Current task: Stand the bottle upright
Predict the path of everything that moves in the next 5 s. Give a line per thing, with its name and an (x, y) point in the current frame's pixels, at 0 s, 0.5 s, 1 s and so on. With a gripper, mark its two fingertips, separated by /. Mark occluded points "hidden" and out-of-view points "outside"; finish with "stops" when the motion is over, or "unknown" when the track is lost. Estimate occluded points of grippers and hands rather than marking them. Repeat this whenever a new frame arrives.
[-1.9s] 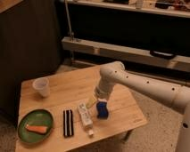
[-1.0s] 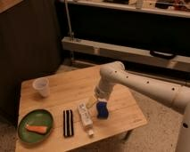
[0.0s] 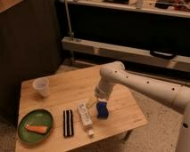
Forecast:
robot's right gripper: (103, 100)/(88, 108) (102, 104)/(85, 115) (101, 117)/(84, 131) (100, 124)/(82, 138) (98, 129)/(79, 141) (95, 131)/(80, 142) (94, 133)/(82, 141) (98, 131)/(85, 138) (95, 132)/(83, 139) (91, 134)/(86, 137) (93, 133)/(88, 136)

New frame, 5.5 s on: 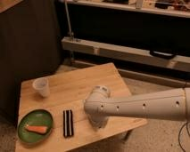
small clear bottle with white label: (92, 119) (93, 117) (93, 116) (89, 114) (87, 112) (87, 110) (89, 108) (89, 108) (89, 109) stops
robot's right gripper: (100, 126)/(95, 129) (104, 119)/(99, 122) (104, 116)/(100, 120) (100, 113)/(97, 117) (98, 108)/(94, 112) (97, 103)/(94, 107) (98, 99)/(95, 103) (96, 99)/(93, 103) (94, 100)/(92, 104) (94, 100)/(90, 108) (96, 96)/(87, 112)

